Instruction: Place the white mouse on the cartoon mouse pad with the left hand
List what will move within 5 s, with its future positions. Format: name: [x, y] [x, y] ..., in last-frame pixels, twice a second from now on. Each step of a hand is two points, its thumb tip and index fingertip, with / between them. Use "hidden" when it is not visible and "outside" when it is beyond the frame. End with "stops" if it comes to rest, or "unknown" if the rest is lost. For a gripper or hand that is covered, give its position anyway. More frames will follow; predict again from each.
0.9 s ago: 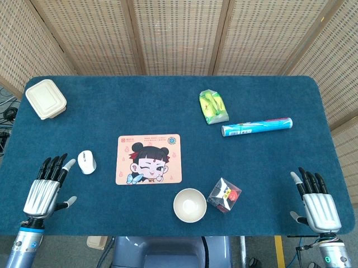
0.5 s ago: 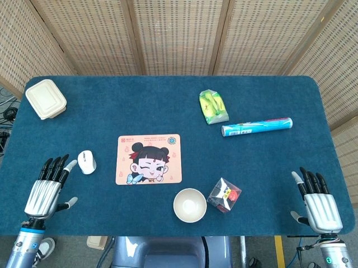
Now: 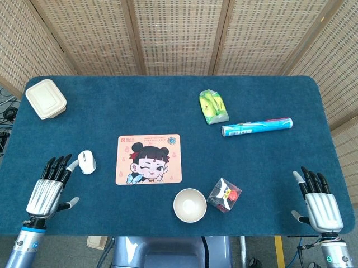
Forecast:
left robot hand: [78, 198]/[78, 161] [72, 188]/[79, 152] [67, 178]/[83, 144] [67, 173]/[86, 142] [71, 172]/[91, 146] [72, 172]/[91, 149] [75, 174]/[93, 151] [78, 173]/[95, 152] [79, 173]/[95, 154] [78, 173]/[93, 156] [83, 168]/[98, 151]

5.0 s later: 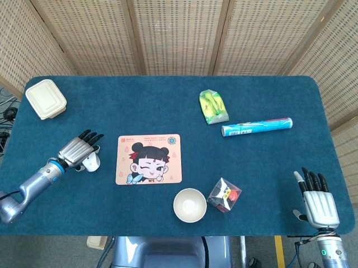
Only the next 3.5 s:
white computer mouse: [91, 160] [111, 156] [135, 154] [144, 157] [145, 155] stops
left robot hand: [83, 168]/[98, 151] [103, 162]/[119, 147] [128, 160]/[144, 148] [136, 162]/[153, 151] [138, 161]/[156, 149] [137, 154]/[159, 132] [114, 154]/[133, 125] [83, 185]/[90, 149]
right robot hand: [294, 210]/[295, 172] [295, 210]/[296, 171] [299, 209]/[302, 170] stops

